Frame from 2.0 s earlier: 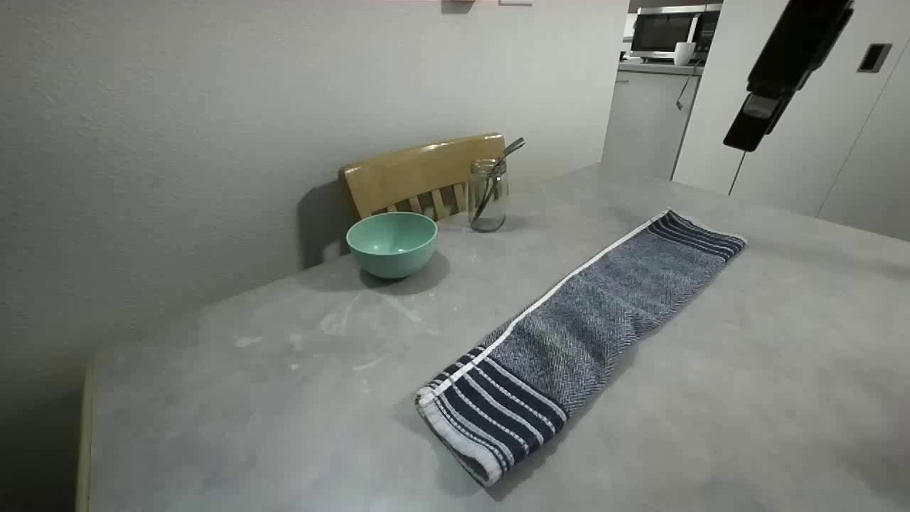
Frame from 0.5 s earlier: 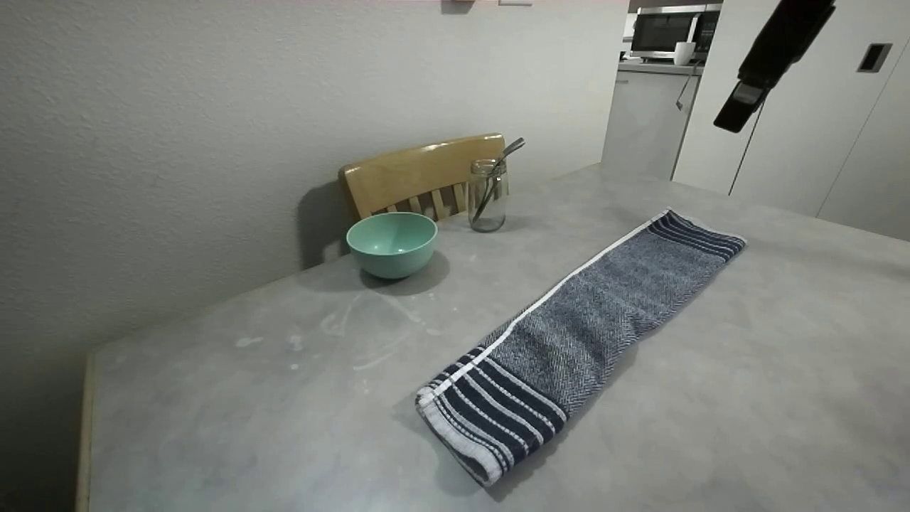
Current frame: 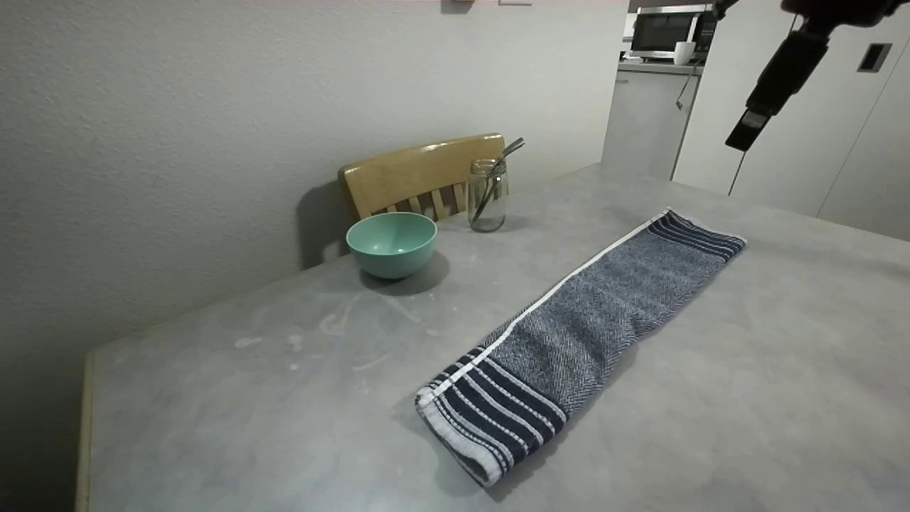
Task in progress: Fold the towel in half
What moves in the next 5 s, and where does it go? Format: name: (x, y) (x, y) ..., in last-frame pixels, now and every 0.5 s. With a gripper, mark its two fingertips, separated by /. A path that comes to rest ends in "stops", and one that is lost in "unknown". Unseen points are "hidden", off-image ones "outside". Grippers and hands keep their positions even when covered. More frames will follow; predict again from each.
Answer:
gripper: (748, 126)/(736, 145) (747, 126)/(735, 145) (742, 124)/(739, 148) (719, 122)/(725, 155) (732, 153)/(734, 178) (748, 159)/(755, 176) (758, 136)/(749, 160) (765, 149)/(745, 169) (753, 148)/(736, 170) (745, 157)/(733, 180) (733, 189)/(719, 209)

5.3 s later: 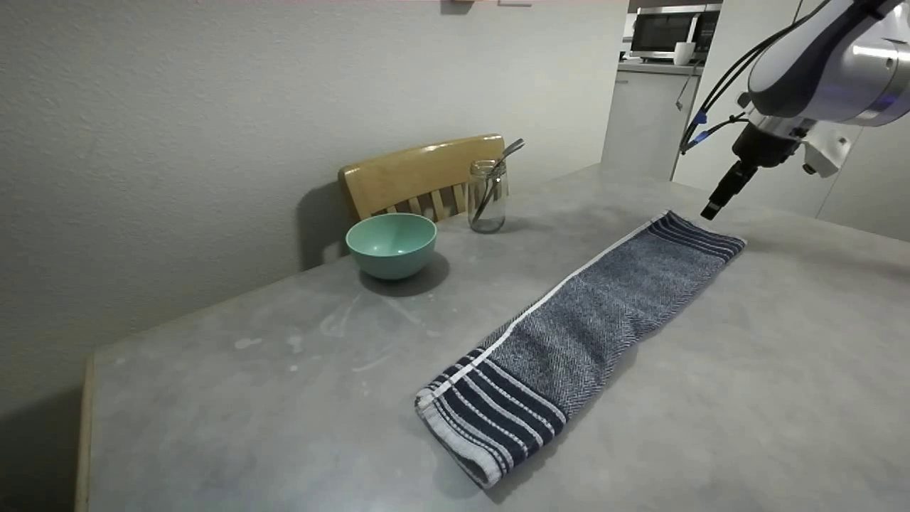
blue striped towel: (577, 337) (577, 337) (577, 337) (577, 337) (577, 336) (577, 336) (578, 334) (579, 332) (586, 321) (589, 315) (577, 325)
gripper: (722, 199)/(708, 216) (717, 208)/(704, 223) (716, 208)/(703, 224) (706, 230)/(694, 244) (707, 229)/(694, 241) (705, 229)/(694, 239) (695, 232)/(690, 236) (689, 233)/(687, 234) (693, 208)/(691, 209) (673, 181)/(671, 183) (629, 183)/(628, 185)

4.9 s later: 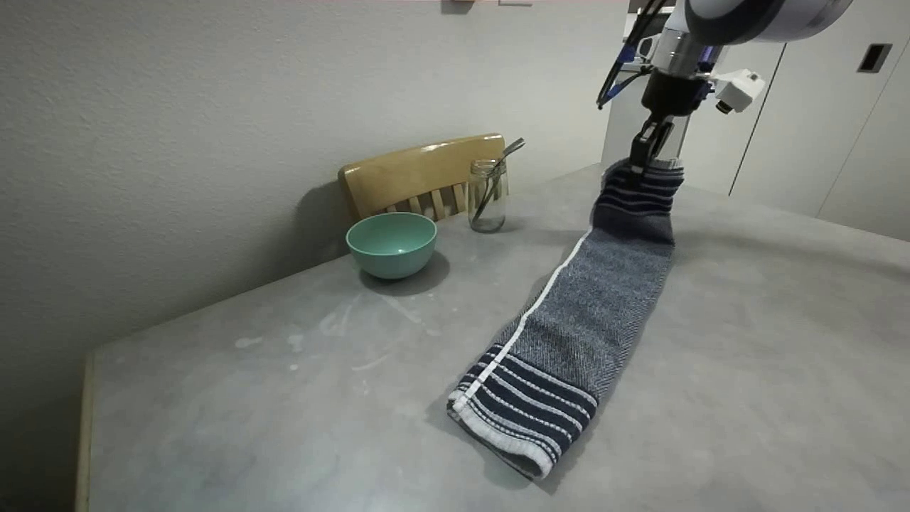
blue striped towel: (577, 324) (572, 331) (567, 334) (561, 337) (552, 342) (546, 349) (550, 351) (552, 354) (550, 356) (548, 359) (546, 364)
gripper: (634, 181)/(632, 183) (614, 200)/(614, 202) (592, 215)/(591, 217) (568, 232)/(568, 235) (530, 239)/(530, 243) (521, 258)/(522, 262) (554, 250)/(555, 254) (578, 256)/(579, 259) (572, 272)/(573, 276) (560, 274)/(561, 278) (545, 299)/(547, 303)

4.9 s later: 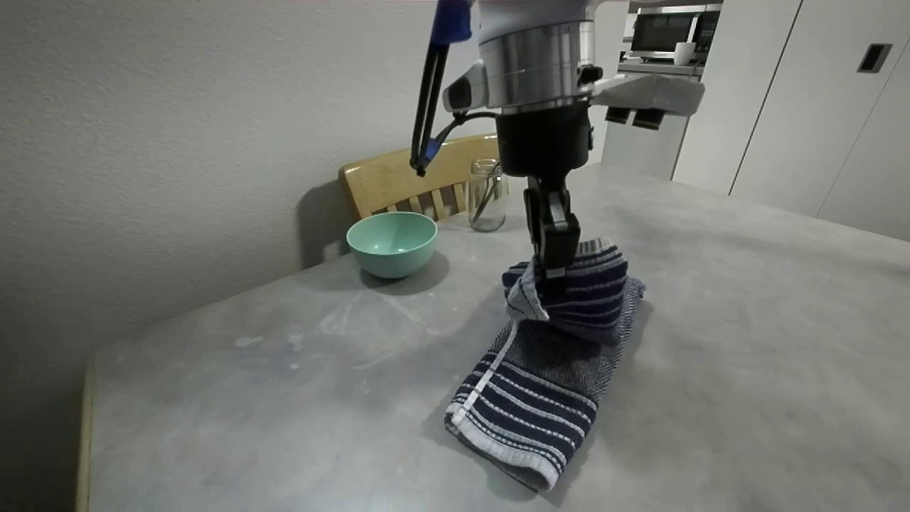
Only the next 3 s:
gripper: (550, 289)/(551, 292) (537, 330)/(539, 334) (530, 340)/(533, 345) (511, 319)/(525, 349) (512, 271)/(527, 308) (555, 211)/(576, 242) (560, 208)/(580, 240)

